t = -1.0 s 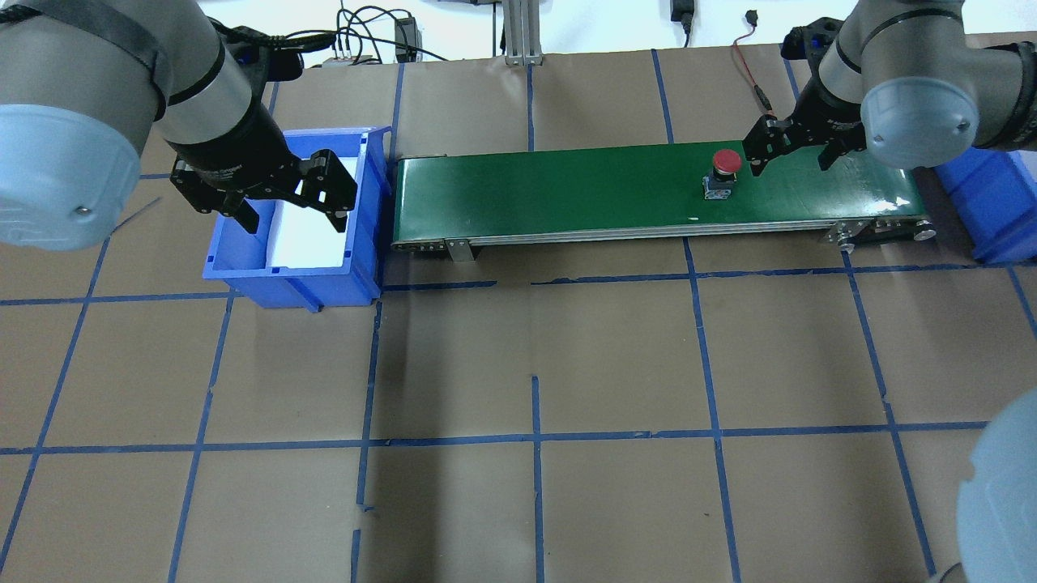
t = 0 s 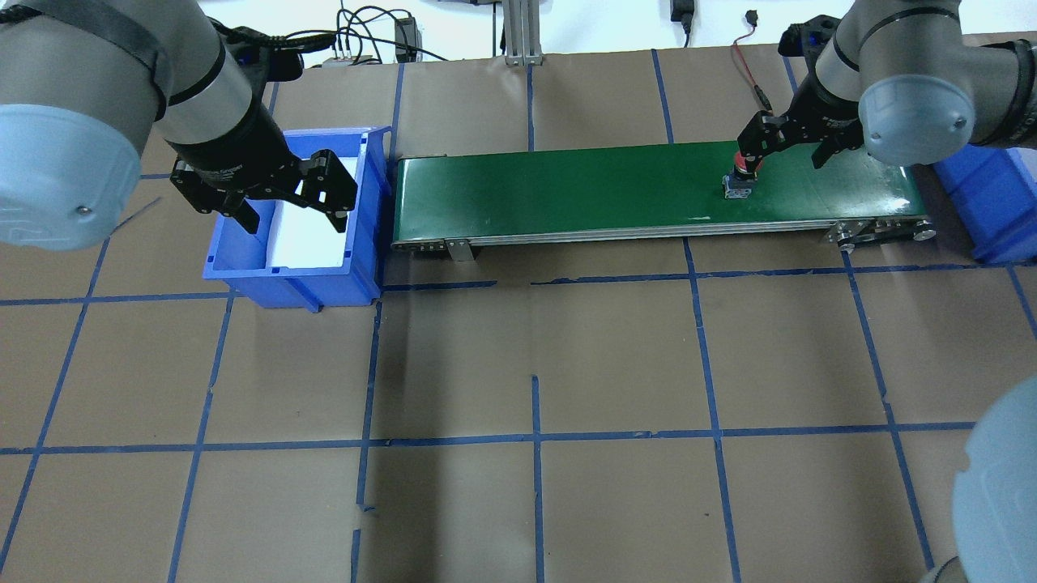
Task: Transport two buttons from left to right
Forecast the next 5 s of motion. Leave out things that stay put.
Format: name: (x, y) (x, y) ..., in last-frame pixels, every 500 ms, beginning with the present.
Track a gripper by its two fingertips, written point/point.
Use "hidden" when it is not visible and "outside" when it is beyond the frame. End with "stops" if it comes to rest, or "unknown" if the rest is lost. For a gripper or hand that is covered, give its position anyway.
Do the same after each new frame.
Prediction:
red-capped push button: (741, 173) (750, 173) (759, 173) (771, 172) (783, 169) (827, 154) hidden hidden (1035, 133) hidden hidden
robot's right gripper: (752, 165)/(814, 162) (750, 167)/(811, 163) (748, 158)/(808, 155) (748, 167)/(804, 163) (766, 169)/(793, 167) (846, 138)/(876, 134) (1021, 103)/outside outside outside outside outside

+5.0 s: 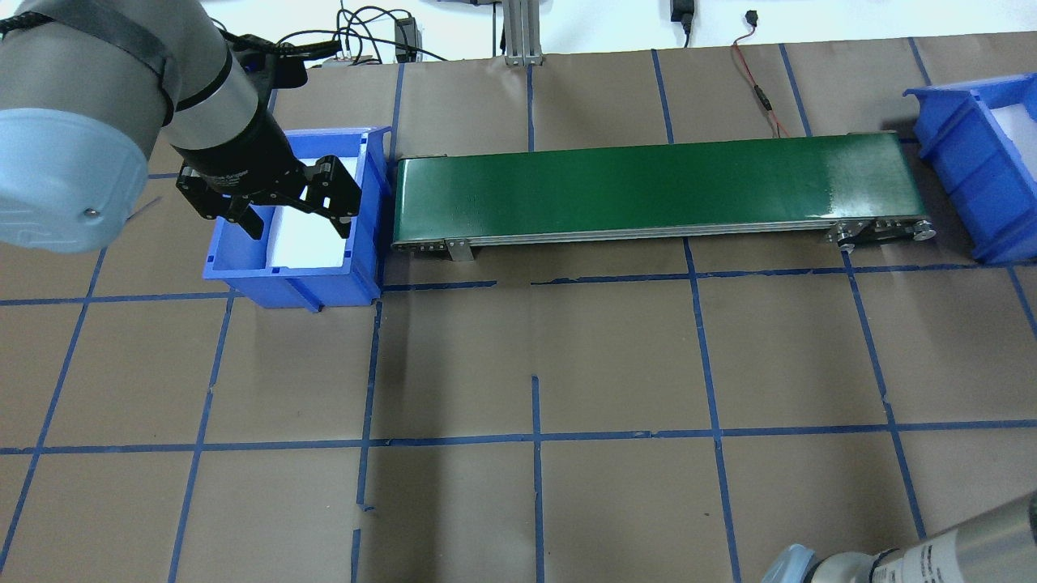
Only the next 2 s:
robot's right gripper: outside (984, 100)/outside (777, 153)/(866, 140) (734, 193)/(819, 182) (733, 189)/(819, 178)

